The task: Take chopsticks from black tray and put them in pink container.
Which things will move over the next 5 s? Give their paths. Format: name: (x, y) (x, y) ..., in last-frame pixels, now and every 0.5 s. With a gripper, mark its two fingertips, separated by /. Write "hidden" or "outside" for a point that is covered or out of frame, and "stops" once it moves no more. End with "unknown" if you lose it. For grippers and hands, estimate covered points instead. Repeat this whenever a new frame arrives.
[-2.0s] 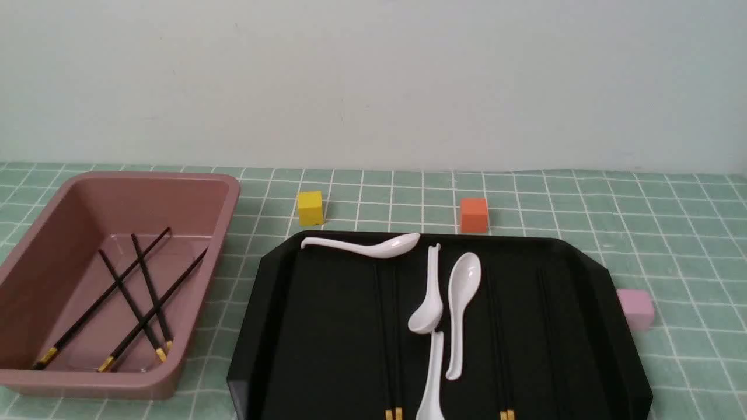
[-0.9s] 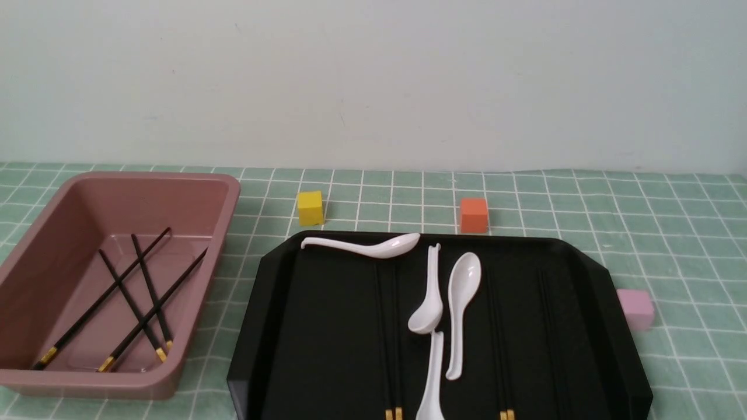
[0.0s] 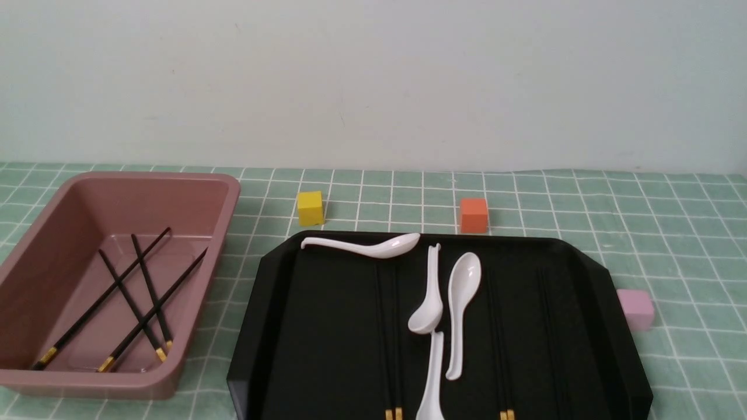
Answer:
pair of black chopsticks with gold bands: (390, 341) (390, 341) (390, 341) (390, 341) (390, 341) (390, 341) (381, 331) (337, 282) (190, 235) (109, 263) (122, 283)
robot's left gripper: outside outside (119, 415)/(119, 415) (252, 354)/(252, 354) (352, 369)/(388, 364) (378, 371)/(413, 367) (375, 368)/(392, 367) (360, 336)/(372, 336) (185, 228)/(198, 226) (86, 257)/(99, 257) (116, 291)/(127, 293)

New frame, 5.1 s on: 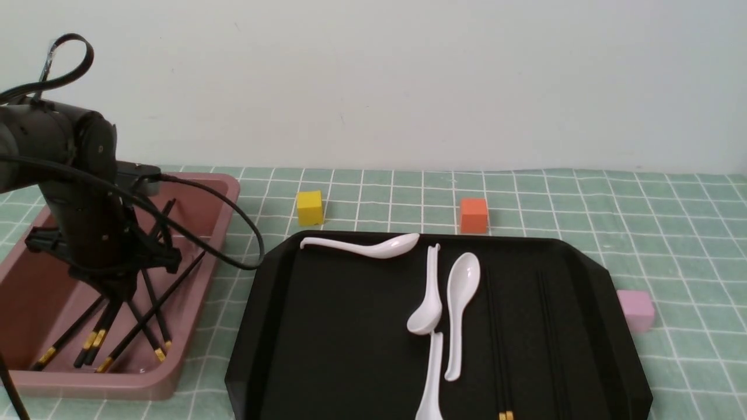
pair of black chopsticks with gold bands: (126, 286) (126, 299) stops
robot's left gripper: (117, 292)/(128, 293) (105, 306)/(129, 307) (101, 255)/(101, 255) (61, 343)/(61, 343) (70, 332)/(70, 332) (58, 338)/(58, 338) (42, 387)/(43, 387) outside outside stops

